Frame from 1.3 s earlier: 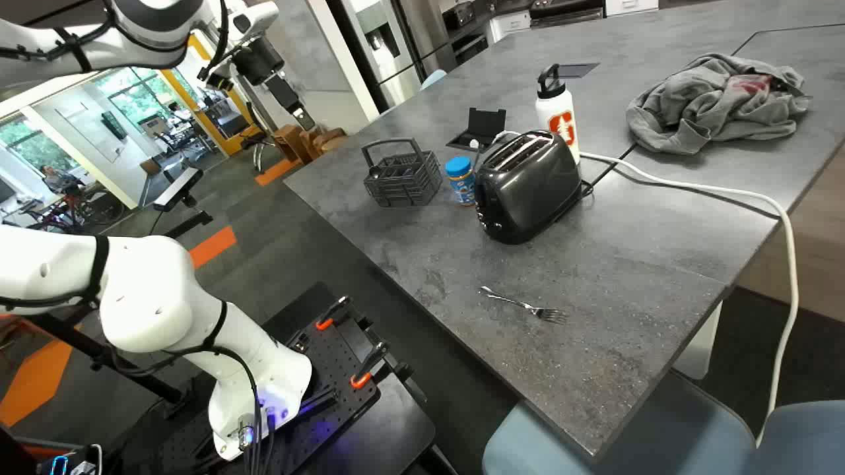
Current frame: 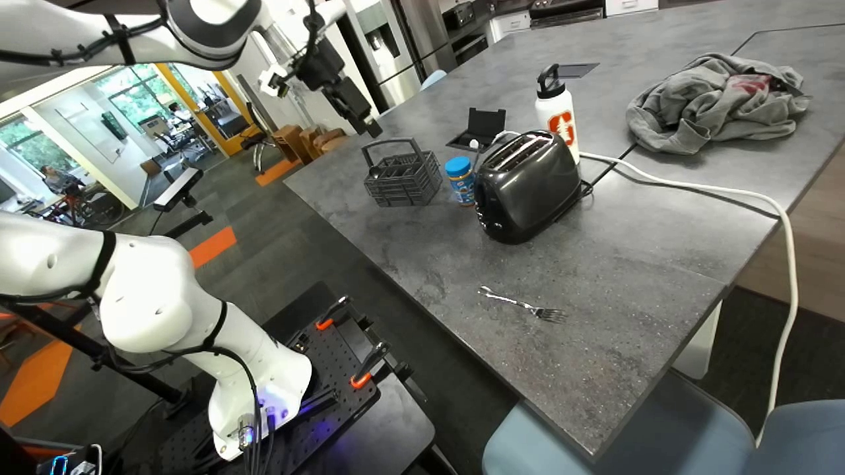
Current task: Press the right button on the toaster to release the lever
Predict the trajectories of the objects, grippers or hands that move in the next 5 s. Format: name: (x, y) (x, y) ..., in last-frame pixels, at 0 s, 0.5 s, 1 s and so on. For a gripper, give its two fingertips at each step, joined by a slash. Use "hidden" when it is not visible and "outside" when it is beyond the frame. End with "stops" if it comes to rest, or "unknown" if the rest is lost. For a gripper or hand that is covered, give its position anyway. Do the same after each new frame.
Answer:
gripper: (380, 133)/(365, 131) (428, 179)/(405, 175) (442, 186)/(417, 183) (463, 199)/(431, 201) (502, 221)/(464, 226) (501, 228)/(474, 231) (490, 232)/(485, 232) stops

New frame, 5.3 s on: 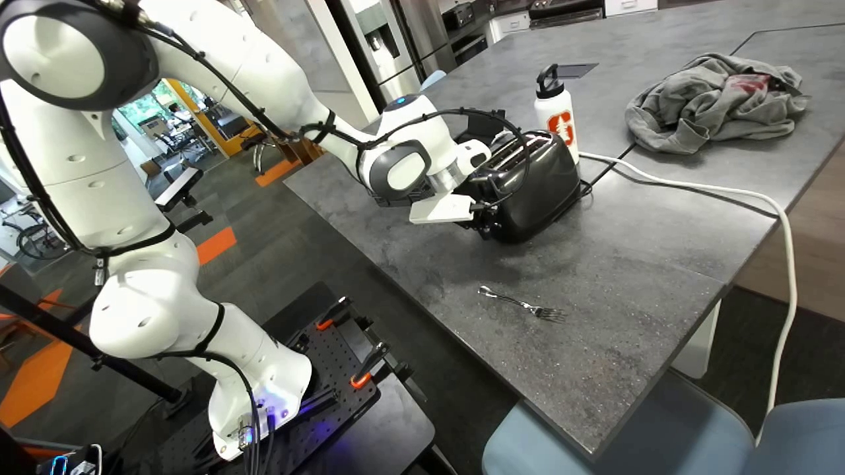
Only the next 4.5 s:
gripper: (489, 236)/(489, 236) (487, 235)/(487, 235) (489, 233)/(489, 233) (491, 233)/(491, 233) (494, 230)/(493, 230) (496, 230)/(496, 230) (497, 233)/(497, 233) (497, 232)/(497, 232) (479, 225)/(479, 225) (459, 203)/(459, 204)

